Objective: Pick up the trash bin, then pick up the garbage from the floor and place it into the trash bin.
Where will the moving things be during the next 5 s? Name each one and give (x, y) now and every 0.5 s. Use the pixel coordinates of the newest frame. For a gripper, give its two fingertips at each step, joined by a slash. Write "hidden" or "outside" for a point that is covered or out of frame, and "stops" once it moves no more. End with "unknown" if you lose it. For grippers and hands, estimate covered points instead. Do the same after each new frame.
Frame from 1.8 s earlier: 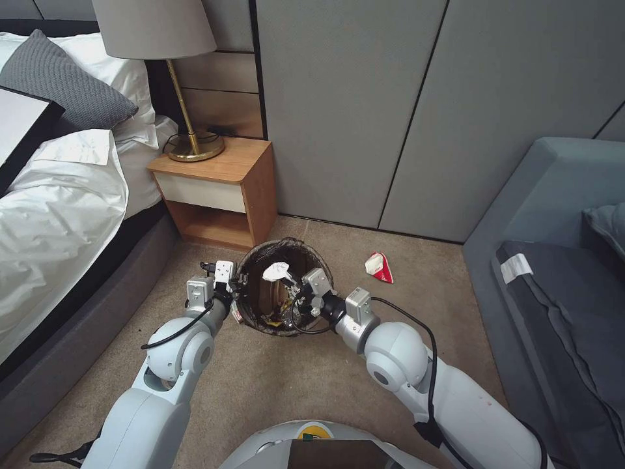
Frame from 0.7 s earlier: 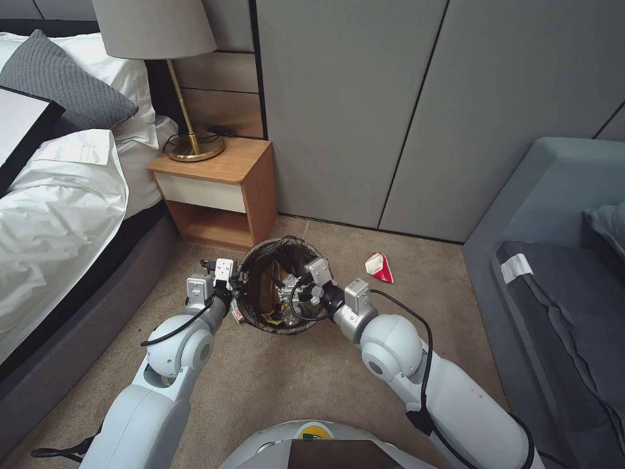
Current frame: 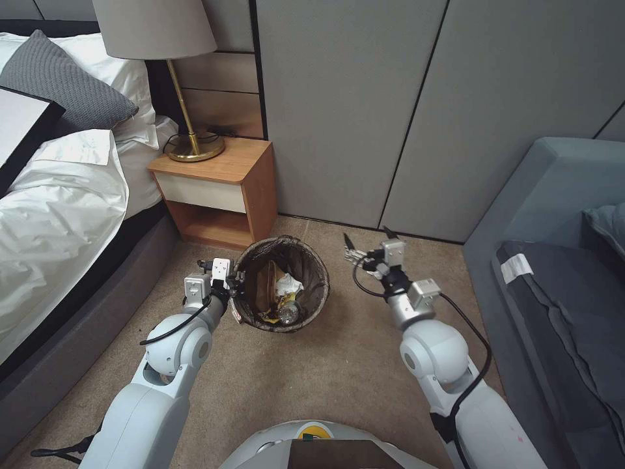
crushed red and white paper cup: hidden (379, 268) (381, 274) (383, 279) (385, 285) (388, 297) stops
long yellow snack wrapper: (232, 307) (232, 307) (233, 314) (233, 320) (233, 327) (230, 343) (228, 349) stops
robot's right gripper: (381, 227)/(343, 233) (426, 249)/(385, 251) (448, 269)/(406, 267) (447, 270)/(406, 268) (445, 272)/(404, 271) (441, 272)/(401, 271) (428, 273)/(392, 272) (415, 288)/(385, 285) (407, 292)/(380, 290) (402, 305)/(376, 304) (402, 301)/(376, 301)

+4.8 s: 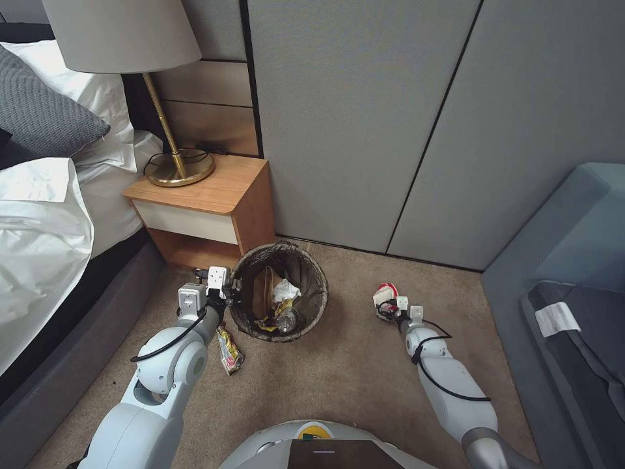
crushed red and white paper cup: (388, 300) (386, 298) (385, 297) (386, 296) (384, 264) (364, 231) (320, 237) (290, 254) (281, 263) (288, 304) (289, 306)
robot's right gripper: (402, 305)/(376, 304) (402, 297)/(376, 297) (393, 299)/(377, 299) (387, 297)/(385, 297) (395, 261)/(395, 261) (367, 227)/(367, 227) (322, 238)/(321, 238) (284, 260)/(284, 260) (284, 263)/(272, 271) (301, 256)/(272, 275) (341, 242)/(308, 259)

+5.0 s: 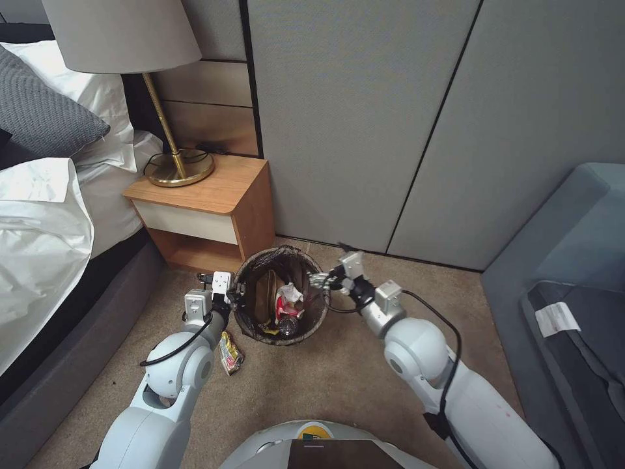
round trash bin with dark liner: (280, 295) (276, 294) (273, 296) (273, 304) stops
long yellow snack wrapper: (228, 349) (228, 349) (228, 349) (230, 348) (238, 345) (252, 339) hidden hidden hidden (324, 327) (341, 328)
robot's left gripper: (245, 273)/(247, 273) (236, 271)/(238, 271) (233, 270)/(235, 270) (235, 277)/(237, 277) (235, 282)/(237, 282) (234, 281)/(237, 281) stops
robot's right gripper: (341, 242)/(308, 259) (430, 246)/(389, 249) (473, 292)/(425, 290) (490, 308)/(436, 304) (488, 306)/(435, 302) (482, 303)/(430, 299) (469, 304)/(419, 301) (465, 303)/(416, 300) (458, 301)/(410, 299) stops

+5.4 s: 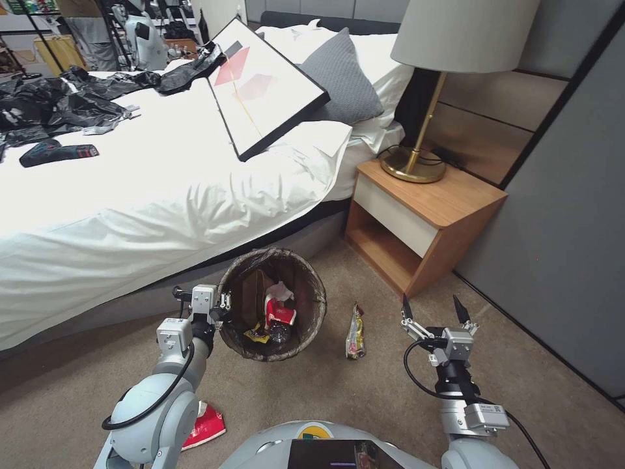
round trash bin with dark liner: (272, 305) (269, 303) (262, 302) (251, 302) (247, 299) (249, 297) stops
crumpled white paper: (280, 292) (277, 291) (271, 291) (261, 291) (258, 288) (259, 286) stops
crushed red and white paper cup: (280, 312) (277, 310) (271, 309) (262, 309) (259, 306) (261, 305) stops
long yellow snack wrapper: (355, 332) (362, 335) (366, 336) (366, 336) (366, 336) (366, 336) (366, 336) (366, 336) (366, 336) (368, 334) (369, 332)
robot's left gripper: (229, 279)/(232, 279) (226, 278)/(229, 278) (217, 280)/(219, 280) (205, 280)/(208, 280) (202, 278)/(204, 278) (204, 277)/(207, 276) (206, 276)/(208, 276) stops
robot's right gripper: (452, 297)/(405, 295) (441, 294)/(396, 292) (411, 285)/(373, 282) (386, 302)/(355, 296) (383, 319)/(352, 312) (380, 331)/(350, 324) (379, 340)/(350, 334) (380, 345)/(350, 338) (381, 347)/(352, 340) (377, 346)/(356, 341) (368, 342)/(364, 341)

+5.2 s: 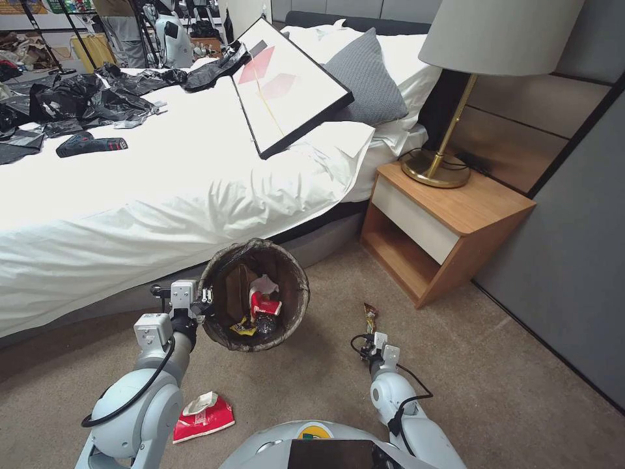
round trash bin with dark liner: (254, 295) (258, 299) (261, 303) (264, 308) (266, 310) (268, 310) (270, 311) (268, 313) (265, 310) (263, 305) (264, 301)
crumpled white paper: (264, 285) (267, 290) (270, 294) (273, 299) (275, 301) (276, 302) (278, 303) (277, 304) (273, 300) (272, 295) (273, 290)
crushed red and white paper cup: (266, 303) (268, 308) (271, 313) (274, 318) (275, 319) (276, 319) (277, 319) (277, 322) (273, 320) (273, 316) (273, 312)
long yellow snack wrapper: (370, 331) (365, 293) (360, 255) (319, 253) (286, 274) (274, 296) (262, 317) (260, 319) (256, 317) (254, 313) (255, 308)
robot's left gripper: (210, 275)/(213, 275) (216, 277)/(218, 276) (217, 276)/(220, 277) (225, 286)/(227, 286) (228, 286)/(230, 286) (228, 285)/(230, 285) (230, 286)/(232, 286) (227, 288)/(229, 288) (223, 286)/(225, 286) (220, 278)/(222, 278) (220, 276)/(223, 276)
robot's right gripper: (368, 342)/(366, 341) (382, 303)/(382, 303) (374, 252)/(374, 252) (319, 263)/(319, 263) (282, 294)/(282, 295) (278, 303)/(266, 313) (297, 292)/(267, 315) (337, 254)/(300, 274) (428, 235)/(381, 244) (444, 275)/(395, 278) (449, 279)/(400, 281)

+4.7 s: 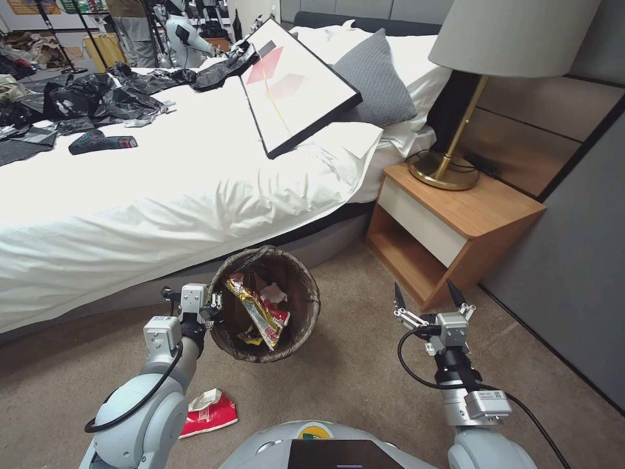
round trash bin with dark liner: (264, 304) (264, 300) (264, 299) (262, 297) (261, 295) stops
crumpled white paper: (273, 293) (273, 289) (273, 288) (271, 286) (270, 285) (270, 286) (269, 286) (268, 285) stops
crushed red and white paper cup: (273, 315) (274, 311) (274, 309) (272, 307) (271, 305) (271, 306) (271, 307) (270, 305) stops
robot's right gripper: (445, 280)/(396, 284) (448, 279)/(399, 281) (451, 277)/(402, 278) (451, 277)/(402, 277) (451, 280)/(402, 280) (452, 281)/(403, 280) (454, 281)/(406, 281) (454, 279)/(405, 279) (459, 283)/(411, 281) stops

